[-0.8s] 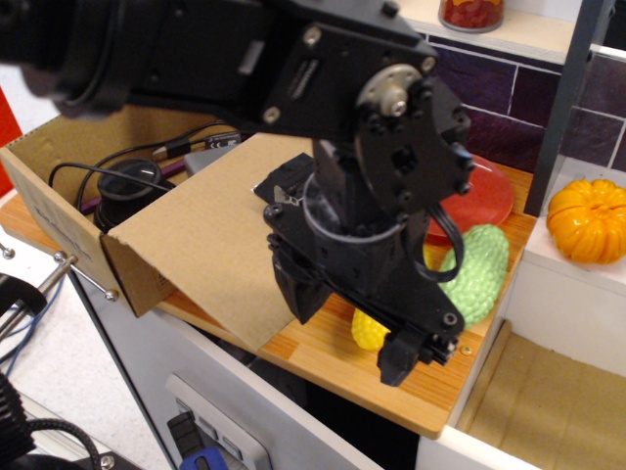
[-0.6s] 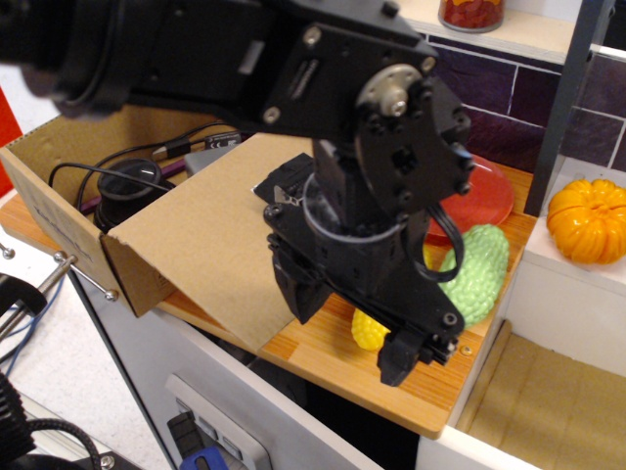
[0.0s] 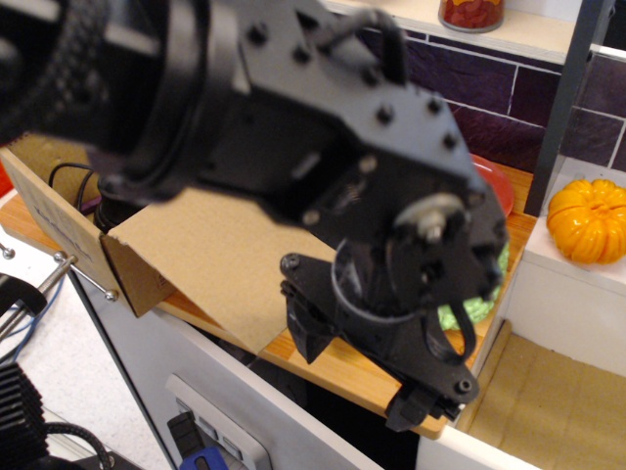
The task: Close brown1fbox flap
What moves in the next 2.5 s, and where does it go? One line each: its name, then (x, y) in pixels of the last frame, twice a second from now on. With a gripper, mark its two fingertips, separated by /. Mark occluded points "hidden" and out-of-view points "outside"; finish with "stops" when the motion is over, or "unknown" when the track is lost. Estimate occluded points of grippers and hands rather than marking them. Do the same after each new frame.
brown cardboard box flap: (286, 206) (285, 202) (284, 185) (277, 140) (231, 87) (187, 77)
black robot gripper: (310, 361)/(394, 428) (305, 373)/(379, 444) (283, 337)/(342, 414) (241, 252)/(288, 341) (134, 147)/(161, 235) (30, 72)/(35, 151)

